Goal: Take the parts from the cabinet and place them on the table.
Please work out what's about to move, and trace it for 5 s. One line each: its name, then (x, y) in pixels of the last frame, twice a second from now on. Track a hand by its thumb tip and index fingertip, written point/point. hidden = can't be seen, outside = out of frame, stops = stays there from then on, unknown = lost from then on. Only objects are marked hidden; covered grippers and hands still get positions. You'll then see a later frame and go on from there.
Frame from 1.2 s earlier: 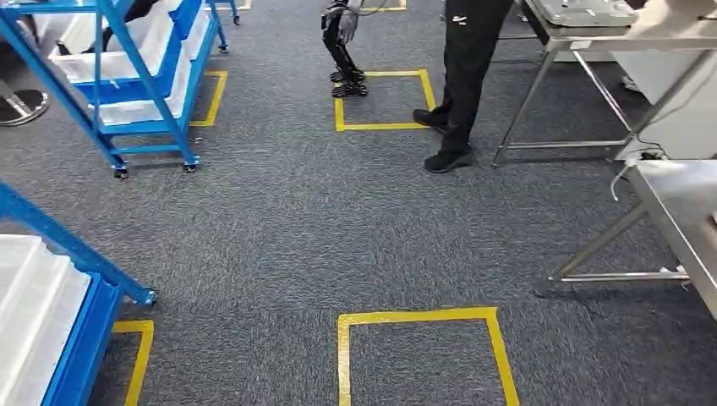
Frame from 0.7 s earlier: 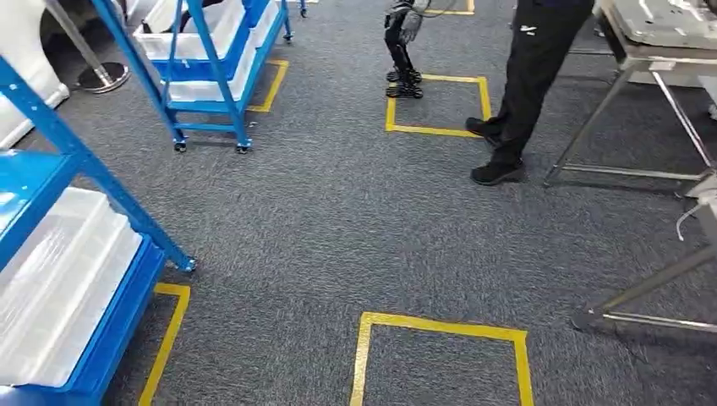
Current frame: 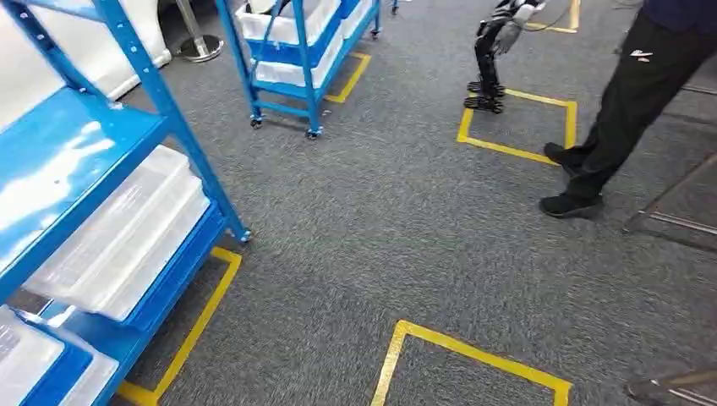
gray five-fingered robot hand: (496, 40)/(493, 52) (571, 59)/(565, 72) (650, 83)/(639, 96) outside outside outside outside outside outside outside outside

